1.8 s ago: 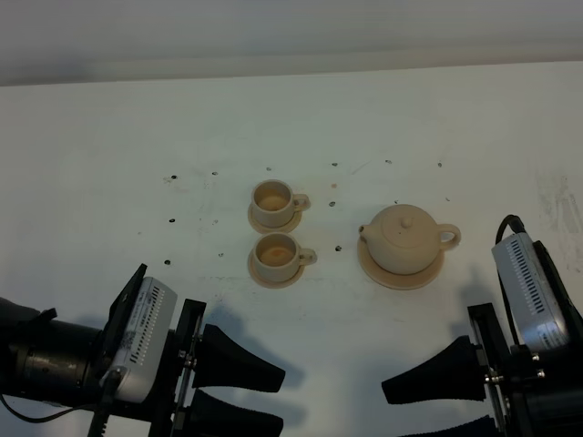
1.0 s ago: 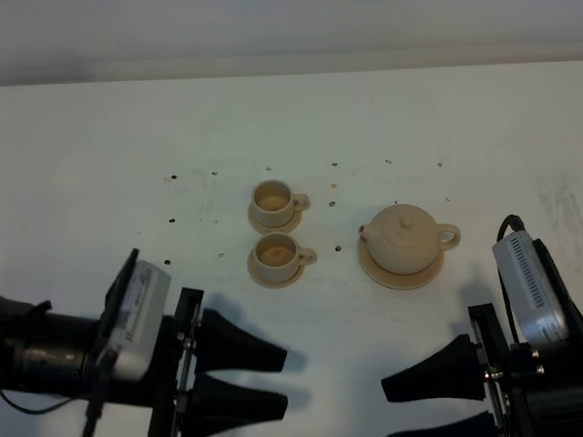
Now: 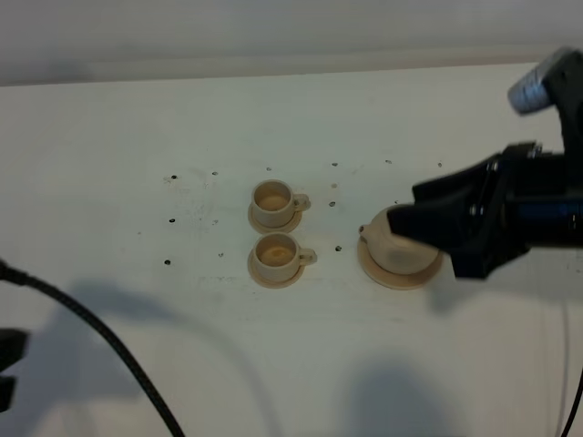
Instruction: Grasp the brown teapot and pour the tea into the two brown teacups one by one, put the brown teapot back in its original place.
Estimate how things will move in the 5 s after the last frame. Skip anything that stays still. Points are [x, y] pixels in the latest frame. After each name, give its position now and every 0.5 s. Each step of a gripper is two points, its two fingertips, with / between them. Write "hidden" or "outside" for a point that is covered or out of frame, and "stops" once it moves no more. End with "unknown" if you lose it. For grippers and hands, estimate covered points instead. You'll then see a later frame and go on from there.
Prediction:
left gripper: [25, 344]/[12, 393] [5, 412]/[0, 435] outside outside outside outside outside outside outside outside outside
right gripper: [414, 194]/[389, 220] [432, 126]/[401, 151] [425, 112]/[394, 132] [428, 91]/[401, 108] [430, 70]/[407, 84] [449, 93]/[433, 109] [478, 144]/[473, 165] [490, 182]/[492, 207] [470, 199]/[472, 222] [451, 215]/[452, 237] [442, 224]/[444, 244]

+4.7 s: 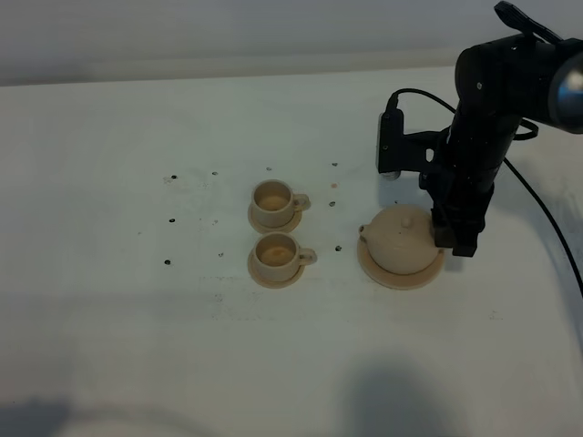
right gripper: [442, 222]/[444, 244] [443, 226]/[445, 243] [444, 230]/[446, 243] [445, 231]/[446, 241] [445, 229]/[446, 238] [443, 230]/[445, 238] stops

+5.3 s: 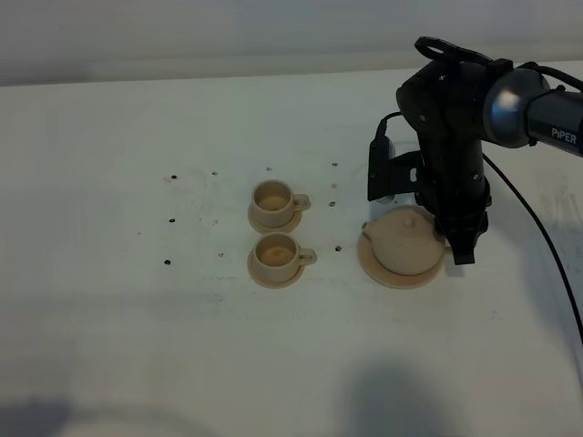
brown teapot: [407, 240] [407, 240] [407, 240] [406, 241] [404, 241] [400, 239] [403, 234] [406, 228] [387, 208] [360, 192] [340, 187]
right gripper: [444, 229]/[446, 243] [443, 229]/[446, 243] [442, 230]/[445, 244] [441, 232]/[444, 244] [439, 235]/[441, 244] [434, 233]/[436, 241] [439, 229]/[440, 238] [442, 225]/[443, 233] [425, 207]/[426, 216] [398, 191]/[399, 199] [379, 184]/[380, 192]

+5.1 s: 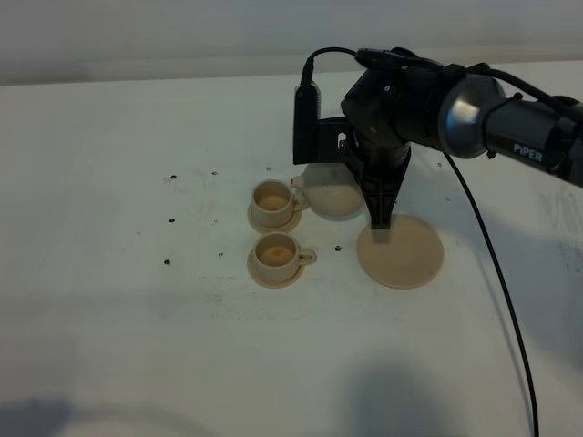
brown teapot: [335, 186] [336, 182] [332, 178] [329, 172] [322, 169] [317, 168] [315, 164] [313, 161] [312, 156] stops
right gripper: [374, 182]/[375, 190] [374, 175]/[376, 183] [369, 165]/[371, 173] [365, 157]/[367, 165] [357, 151]/[359, 159] [352, 147]/[353, 155] [348, 142]/[349, 150] [344, 136]/[346, 144] [340, 130]/[342, 138] [338, 125]/[339, 133] [336, 124]/[338, 132]

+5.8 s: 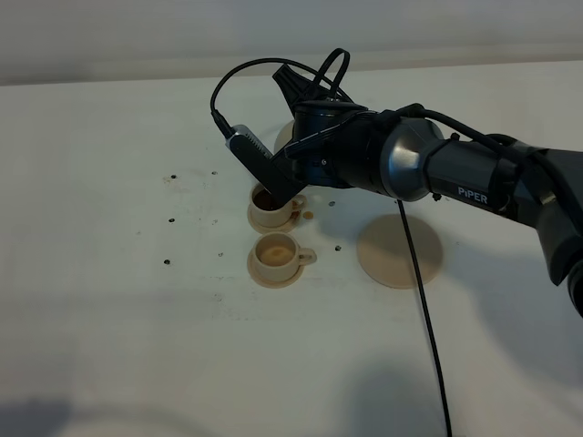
brown teapot: [310, 153] [311, 158] [312, 164] [314, 175] [321, 185] [334, 192] [343, 189] [335, 186] [332, 199] [325, 207] [319, 207]
right gripper: [333, 122]/[335, 130] [340, 132]/[341, 140] [345, 144]/[347, 152] [351, 167]/[352, 175] [359, 184]/[360, 192] [370, 194]/[371, 202] [379, 194]/[379, 202] [373, 190]/[373, 198] [371, 201]/[371, 209] [366, 202]/[367, 211] [359, 192]/[360, 201]

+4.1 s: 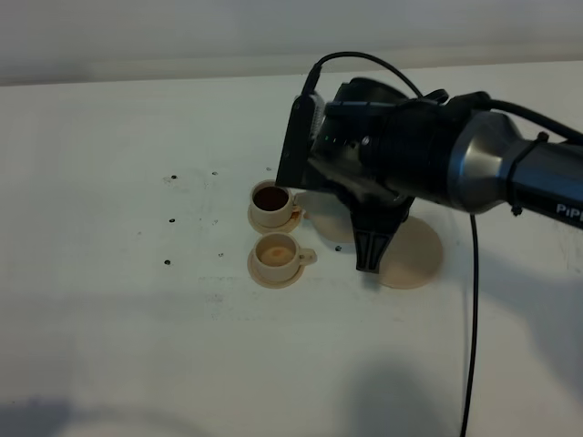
brown teapot: [335, 208] [322, 207] [318, 207] [314, 207] [311, 207] [310, 207] [308, 205] [305, 204] [303, 203] stops
right gripper: [374, 208]/[374, 217] [364, 200]/[365, 209] [357, 190]/[359, 199] [349, 182]/[351, 191] [343, 179]/[345, 189] [340, 177]/[342, 186] [337, 174]/[338, 183] [331, 170]/[333, 179] [327, 168]/[329, 177] [323, 166]/[325, 175] [319, 165]/[320, 174]

